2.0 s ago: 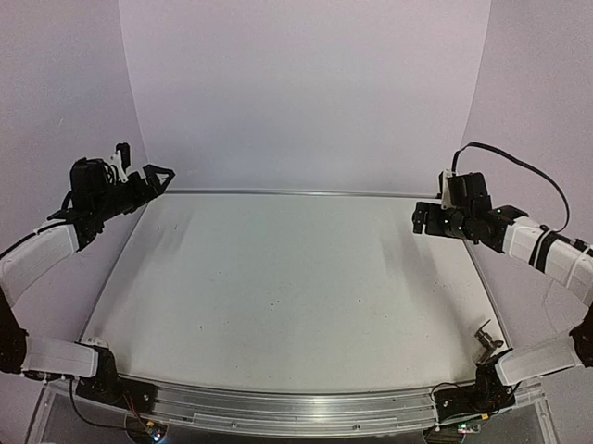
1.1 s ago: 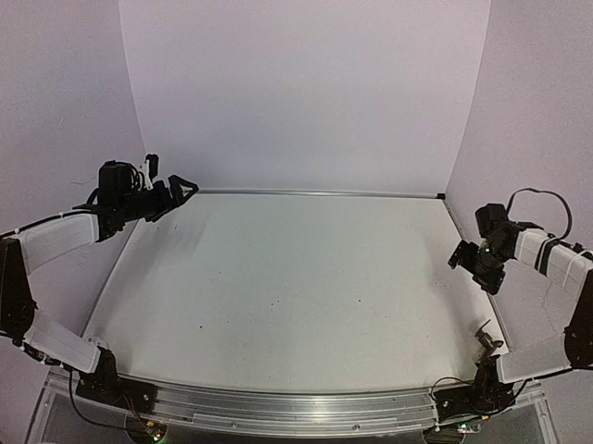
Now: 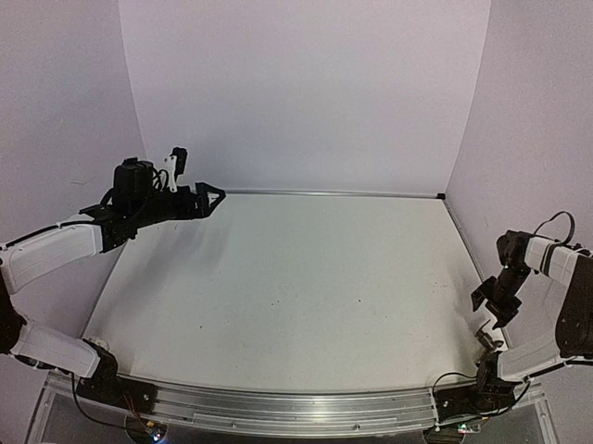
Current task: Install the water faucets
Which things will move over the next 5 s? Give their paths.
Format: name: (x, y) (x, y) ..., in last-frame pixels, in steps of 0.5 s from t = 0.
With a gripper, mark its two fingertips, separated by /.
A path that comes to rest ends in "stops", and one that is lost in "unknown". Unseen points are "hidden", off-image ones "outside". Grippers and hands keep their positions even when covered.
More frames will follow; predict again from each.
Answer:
metal faucet with lever handle: (487, 342) (487, 342) (480, 336) (445, 307) (410, 278) (352, 243) (333, 230) (327, 228) (315, 240) (308, 249) (307, 250)
left gripper: (225, 195)/(223, 192) (227, 196)/(225, 193) (235, 201)/(234, 198) (268, 222)/(267, 219) (301, 242)/(300, 239) (327, 249)/(325, 244) (329, 257)/(326, 249) (326, 253)/(324, 248) (307, 267)/(307, 261) (295, 276)/(296, 270) (293, 276)/(294, 270)
right gripper: (495, 328)/(473, 310) (490, 329)/(474, 317) (478, 324)/(468, 316) (441, 293)/(433, 286) (404, 262)/(399, 256) (347, 225)/(343, 219) (329, 210)/(325, 205) (321, 210)/(317, 205) (320, 228)/(317, 222) (316, 246)/(313, 239) (310, 257)/(307, 249)

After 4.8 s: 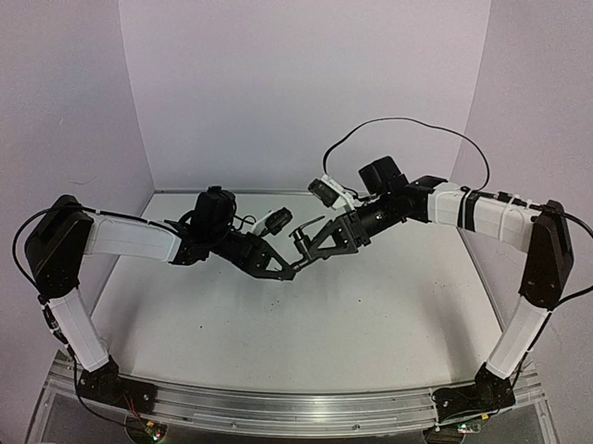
metal faucet with lever handle: (307, 250) (307, 250) (307, 250) (307, 247) (304, 242) (304, 241) (302, 238) (300, 235) stops
left gripper: (294, 277)/(295, 271) (292, 274)/(293, 269) (290, 272)/(291, 267) (290, 271)/(291, 265) (290, 267)/(291, 261) (289, 265)/(290, 260) (289, 264)/(289, 259) (288, 263)/(288, 257) stops
right gripper: (312, 256)/(309, 249) (307, 257)/(304, 250) (302, 258)/(299, 252) (297, 256)/(294, 249) (299, 254)/(297, 247) (297, 254)/(296, 249) (296, 249)/(294, 243) (295, 243)/(293, 237) (294, 240)/(292, 232) (300, 238)/(298, 231) (297, 246)/(296, 240)

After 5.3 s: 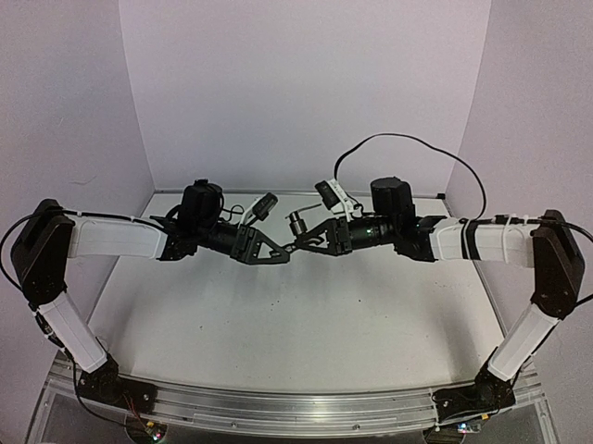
metal faucet with lever handle: (300, 233) (300, 232) (301, 234) (321, 235) (354, 234) (360, 240) (352, 230) (347, 230) stops
left gripper: (289, 260)/(289, 254) (288, 259)/(288, 254) (288, 260)/(288, 253) (236, 275)/(249, 257) (151, 297)/(185, 263) (112, 300)/(151, 262) (92, 315)/(120, 280) (84, 334)/(98, 318) (83, 348)/(94, 337) (88, 353)/(98, 341) (98, 349)/(106, 339)
right gripper: (296, 246)/(295, 241) (294, 244)/(293, 238) (295, 245)/(294, 240) (316, 246)/(314, 241) (349, 245)/(347, 241) (355, 250)/(354, 246) (347, 239)/(345, 235) (342, 238)/(340, 234) stops

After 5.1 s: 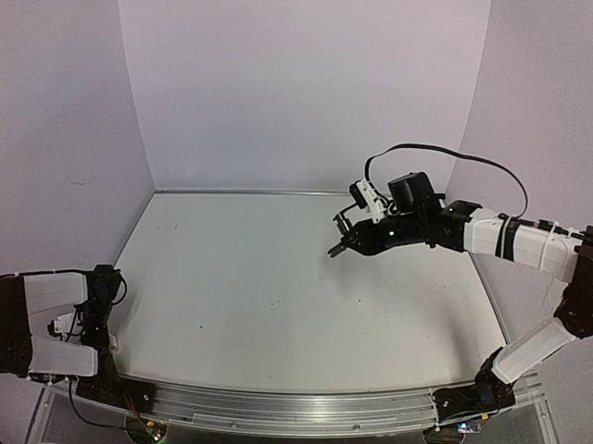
metal faucet with lever handle: (347, 234) (347, 234) (350, 252) (352, 253) (359, 252) stops
white plastic elbow pipe fitting: (107, 342) (120, 327) (159, 302) (205, 285) (213, 283) (215, 283) (223, 284) (251, 281) (282, 281) (283, 291) (283, 289)
left gripper: (99, 348)/(107, 339) (108, 335)/(120, 324) (148, 305)/(164, 293) (192, 281)/(221, 270) (191, 272)/(238, 267) (192, 275)/(233, 268) (208, 280)/(237, 274) (246, 275)/(263, 268) (285, 274)/(292, 265) (283, 285)/(293, 275) (283, 282)/(292, 273)
right gripper: (342, 242)/(340, 238) (342, 242)/(340, 238) (345, 261)/(344, 257) (347, 262)/(345, 258) (355, 261)/(353, 256) stops

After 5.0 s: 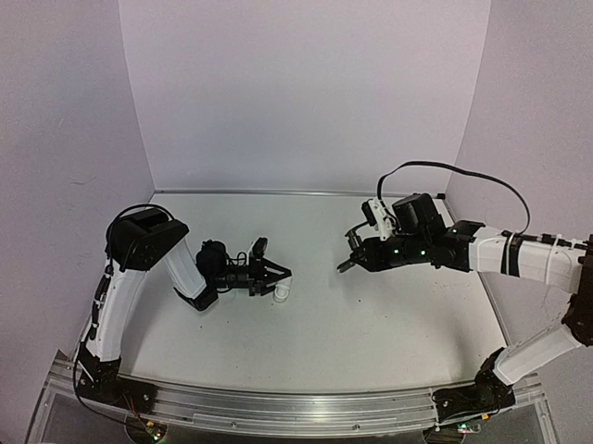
metal faucet with lever handle: (357, 250) (356, 249) (359, 251) (389, 236) (396, 234) (399, 233) (399, 233) (398, 233) (396, 235) (393, 240) (391, 242)
white plastic elbow pipe fitting: (283, 289) (290, 290) (325, 290) (327, 290) (327, 290) (327, 290) (326, 289) (326, 289) (325, 289) (325, 289) (314, 285)
left gripper: (283, 282)/(292, 273) (285, 278)/(289, 269) (273, 271)/(282, 262) (295, 272)/(310, 259) (302, 281)/(322, 267) (306, 291)/(332, 277) (316, 290)/(338, 278) (327, 288)/(345, 279) (330, 290)/(345, 283) (324, 295)/(339, 288) (317, 288)/(325, 282)
right gripper: (352, 259)/(350, 254) (351, 258)/(349, 253) (355, 260)/(353, 255) (384, 246)/(382, 242) (390, 243)/(389, 239) (393, 242)/(391, 238) (392, 242)/(390, 238) (391, 242)/(390, 238) (390, 244)/(388, 240) (388, 249)/(386, 244) (385, 251)/(384, 246)

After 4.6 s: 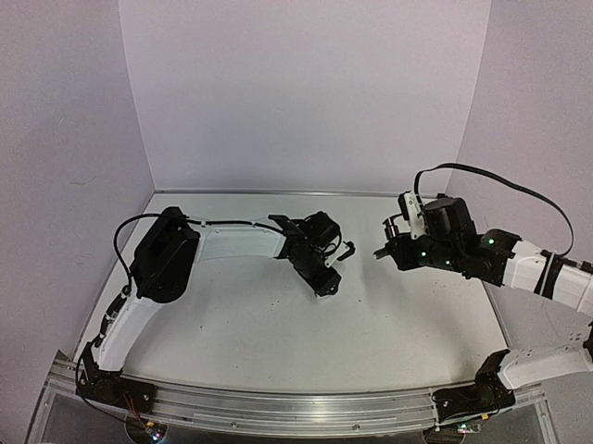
metal faucet with lever handle: (393, 241) (391, 242) (386, 243) (382, 244) (380, 244) (379, 244) (378, 244) (381, 242) (385, 240) (385, 239) (377, 239)
white plastic elbow pipe fitting: (325, 290) (311, 283) (310, 294) (312, 306) (308, 306) (304, 306) (300, 306) (298, 306) (298, 306) (298, 306) (291, 284)
left gripper: (323, 296)/(337, 290) (315, 286)/(322, 280) (316, 296)/(315, 286) (318, 308)/(311, 293) (309, 297)/(309, 284) (299, 286)/(307, 275) (289, 275)/(306, 265) (281, 289)/(313, 281) (278, 307)/(318, 302) (281, 313)/(312, 311) (281, 291)/(304, 289)
right gripper: (387, 250)/(385, 245) (385, 251)/(383, 247) (381, 252)/(379, 247) (377, 253)/(375, 248) (376, 253)/(374, 248) (374, 253)/(372, 248) (373, 253)/(371, 248) (376, 251)/(374, 246) (379, 248)/(377, 244) (379, 247)/(377, 243) (372, 247)/(370, 243)

